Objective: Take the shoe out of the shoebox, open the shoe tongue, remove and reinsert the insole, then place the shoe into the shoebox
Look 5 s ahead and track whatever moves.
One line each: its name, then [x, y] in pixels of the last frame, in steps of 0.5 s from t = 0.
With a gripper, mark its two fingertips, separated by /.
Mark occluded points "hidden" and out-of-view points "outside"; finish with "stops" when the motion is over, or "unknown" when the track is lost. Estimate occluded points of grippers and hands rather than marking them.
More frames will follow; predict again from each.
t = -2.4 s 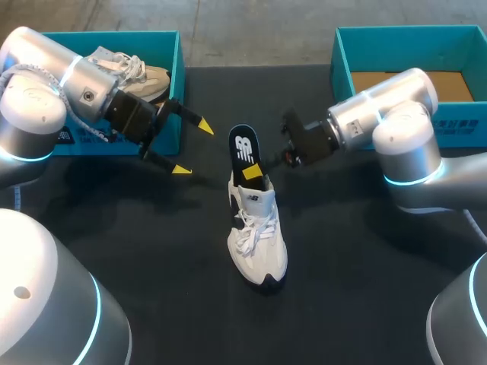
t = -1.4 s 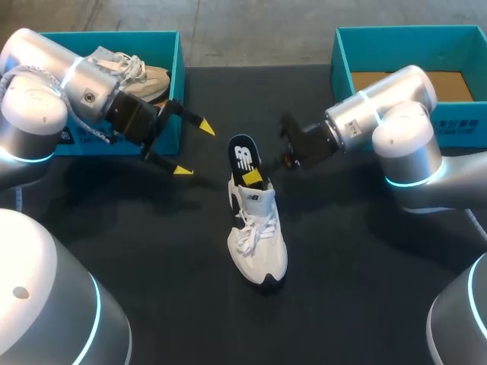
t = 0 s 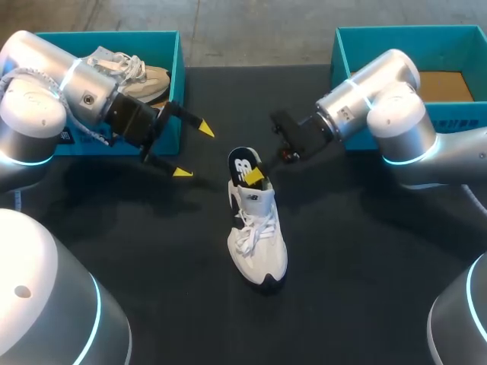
black insole with white logo: [251, 205] [253, 204] [253, 205] [254, 212] [254, 211] [254, 213] stops
robot's right gripper: [246, 182]/[246, 182] [243, 176]/[243, 175] [245, 169]/[245, 169] [244, 182]/[244, 182] [239, 179]/[239, 178] [240, 167]/[240, 167] [238, 177]/[238, 177] [238, 183]/[239, 182] [233, 177]/[234, 174] [232, 168]/[234, 165] [236, 158]/[237, 154]

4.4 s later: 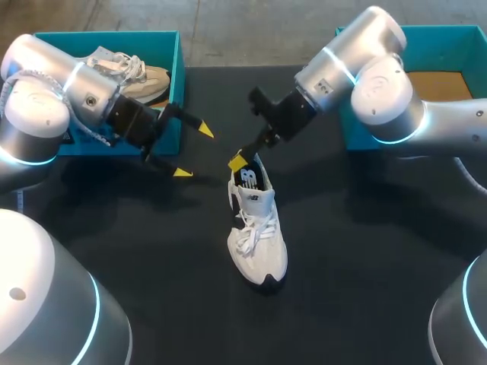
robot's left gripper: [211, 138]/[192, 172] [211, 132]/[192, 166] [207, 118]/[186, 152] [185, 106]/[163, 141] [153, 92]/[130, 128] [142, 97]/[117, 133] [128, 89]/[104, 124] [116, 83]/[92, 119] [126, 85]/[101, 120] [124, 82]/[98, 116] [124, 82]/[98, 116]
robot's right gripper: [232, 169]/[233, 166] [235, 159]/[237, 156] [246, 151]/[246, 151] [255, 153]/[255, 153] [260, 154]/[260, 154] [262, 160]/[262, 160] [256, 163]/[256, 163] [258, 174]/[258, 174] [252, 182]/[252, 182] [246, 189]/[246, 189] [253, 193]/[253, 193]

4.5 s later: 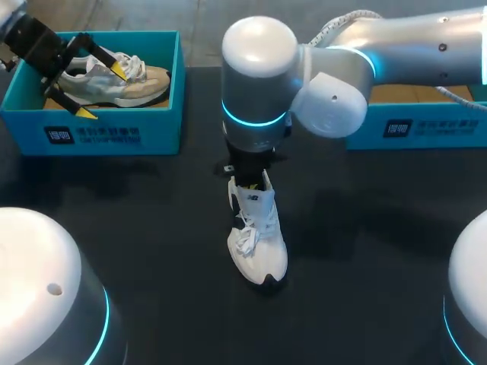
robot's right gripper: [246, 189]/[246, 189] [253, 193]/[253, 193] [258, 199]/[258, 199] [254, 196]/[254, 196] [254, 189]/[254, 189] [249, 184]/[249, 184] [250, 178]/[250, 178] [253, 181]/[253, 181] [251, 174]/[251, 174] [247, 183]/[247, 183] [251, 186]/[251, 186]

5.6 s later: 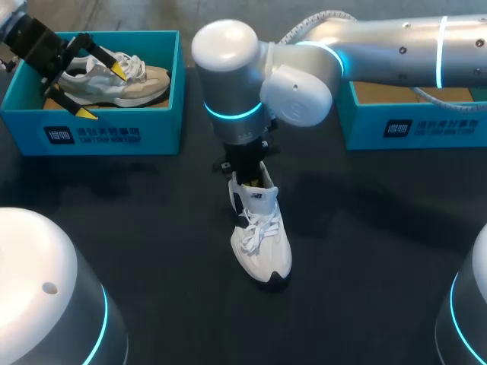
robot's right gripper: [250, 186]/[250, 186] [256, 188]/[256, 188] [247, 196]/[265, 192] [234, 196]/[273, 188] [236, 198]/[276, 190] [234, 189]/[275, 179] [236, 187]/[280, 175] [240, 210]/[286, 200] [251, 230]/[281, 225] [249, 220]/[269, 217] [250, 203]/[267, 199]

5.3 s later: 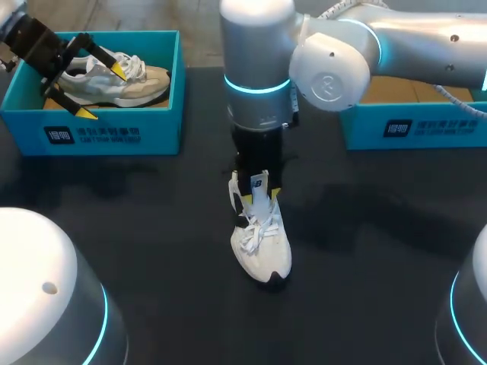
robot's right gripper: [252, 202]/[268, 198] [246, 206]/[263, 202] [253, 199]/[269, 195] [250, 193]/[265, 189] [251, 186]/[265, 181] [243, 178]/[258, 170] [248, 166]/[257, 152] [247, 174]/[252, 142] [248, 161]/[247, 130] [251, 162]/[246, 132] [253, 170]/[247, 147]

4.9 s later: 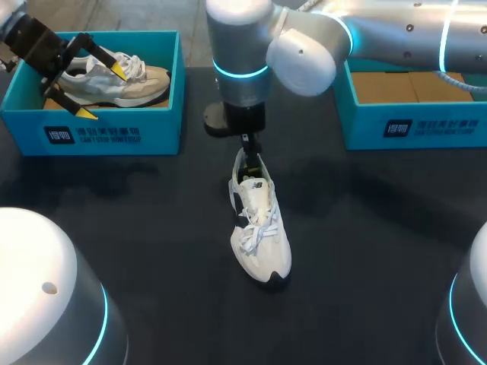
white sneaker: [259, 219] [255, 212] [252, 204] [253, 187] [265, 157] [275, 142] [276, 141] [277, 140] [296, 131] [345, 109] [391, 92]
robot's right gripper: [253, 169]/[248, 143] [251, 169]/[248, 156] [247, 166]/[246, 161] [244, 144]/[244, 141] [253, 108]/[253, 104] [258, 86]/[258, 82] [258, 86]/[258, 82] [258, 86]/[258, 82] [267, 79]/[266, 75] [315, 56]/[313, 52] [363, 44]/[362, 41]

